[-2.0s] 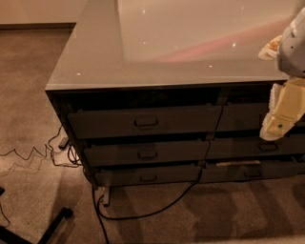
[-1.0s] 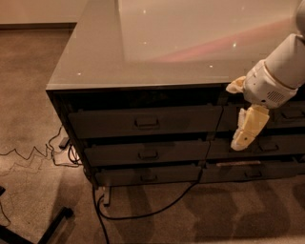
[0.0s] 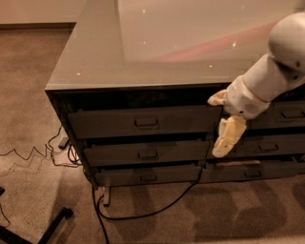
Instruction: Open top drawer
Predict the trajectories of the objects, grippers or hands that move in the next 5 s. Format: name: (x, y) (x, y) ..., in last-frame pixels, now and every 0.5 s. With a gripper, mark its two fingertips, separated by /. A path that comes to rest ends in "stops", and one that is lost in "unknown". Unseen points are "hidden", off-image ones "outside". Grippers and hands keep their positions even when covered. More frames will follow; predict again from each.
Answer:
robot gripper: (209, 102)/(215, 155) (191, 104)/(200, 157) (171, 101)/(179, 153) (172, 106)/(178, 155) (173, 111)/(176, 157) (169, 111)/(168, 154) (164, 110)/(160, 152) (164, 108)/(159, 150) (165, 107)/(162, 148) (164, 107)/(160, 148) (165, 107)/(162, 144)

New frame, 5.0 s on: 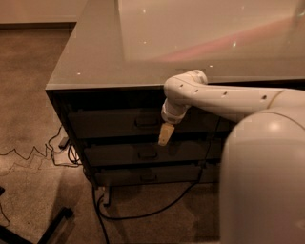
grey top drawer: (145, 116) (145, 117) (145, 120) (145, 122) (145, 122) (145, 124) (146, 126) (146, 126) (146, 125) (146, 123) (145, 122)
green chip bag: (147, 97) (147, 98) (147, 102) (147, 104) (147, 104) (147, 106) (147, 108) (147, 108) (147, 107) (147, 106) (147, 104)
robot gripper: (165, 107)/(162, 144) (167, 115)/(164, 137) (168, 120)/(167, 135) (169, 122)/(168, 135) (169, 122)/(167, 134) (170, 125)/(168, 137) (170, 127)/(169, 139) (170, 127)/(169, 139) (170, 124)/(169, 141) (170, 121)/(168, 144) (171, 118)/(168, 146)

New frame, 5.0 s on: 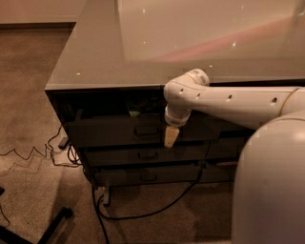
grey top drawer: (145, 122) (145, 122) (145, 122) (145, 126) (146, 130) (146, 133) (146, 135) (146, 135) (146, 135) (146, 137) (147, 142)
green chip bag: (147, 104) (147, 104) (147, 104) (146, 109) (146, 113) (146, 116) (147, 118) (147, 118) (147, 118) (147, 120) (147, 125)
robot gripper: (171, 118)/(168, 146) (173, 117)/(170, 155) (177, 124)/(173, 160) (178, 131)/(176, 149) (180, 135)/(179, 147) (182, 138)/(180, 150) (183, 138)/(182, 152) (184, 138)/(182, 152) (184, 138)/(182, 152) (185, 134)/(182, 158) (187, 127)/(182, 168)

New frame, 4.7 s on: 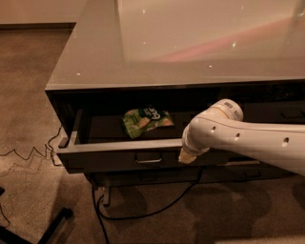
grey top drawer: (146, 139) (147, 143) (147, 145) (147, 145) (147, 145) (147, 145) (147, 145) (147, 145) (147, 146) (147, 148) (147, 150)
green chip bag: (147, 122) (148, 126) (148, 128) (148, 128) (148, 128) (148, 128) (148, 128) (148, 128) (148, 129) (148, 132) (148, 134)
robot gripper: (186, 131)/(182, 162) (187, 125)/(181, 172) (185, 125)/(182, 178) (182, 128)/(183, 183) (178, 131)/(185, 188) (174, 130)/(184, 187) (173, 134)/(184, 192) (175, 143)/(188, 202) (182, 152)/(192, 208) (184, 154)/(189, 194) (186, 157)/(190, 187)

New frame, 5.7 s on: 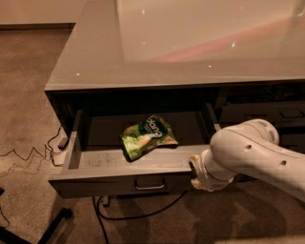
grey top drawer: (147, 153) (148, 155) (148, 157) (148, 158) (148, 157) (148, 157) (148, 156) (148, 156) (148, 156) (148, 157) (148, 162)
green chip bag: (148, 137) (149, 140) (149, 142) (149, 143) (149, 142) (149, 142) (149, 142) (149, 142) (149, 142) (148, 142) (149, 148)
robot gripper: (190, 159)/(193, 183) (189, 165)/(192, 183) (189, 167)/(192, 184) (189, 166)/(191, 182) (187, 161)/(189, 173) (186, 155)/(187, 163) (181, 153)/(183, 160) (175, 153)/(177, 160) (171, 155)/(173, 162) (171, 156)/(172, 163) (176, 163)/(178, 169)

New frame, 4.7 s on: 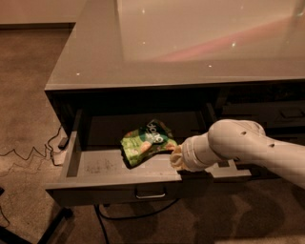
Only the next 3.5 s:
grey top drawer: (148, 158) (148, 164) (149, 167) (150, 172) (149, 174) stops
green chip bag: (148, 142) (149, 150) (150, 154) (150, 160) (150, 163) stops
robot gripper: (171, 157)/(172, 163) (179, 165)/(180, 172) (188, 172)/(189, 180) (189, 179)/(190, 187) (191, 186)/(192, 193) (191, 186)/(192, 193) (191, 186)/(192, 193) (190, 172)/(192, 198)

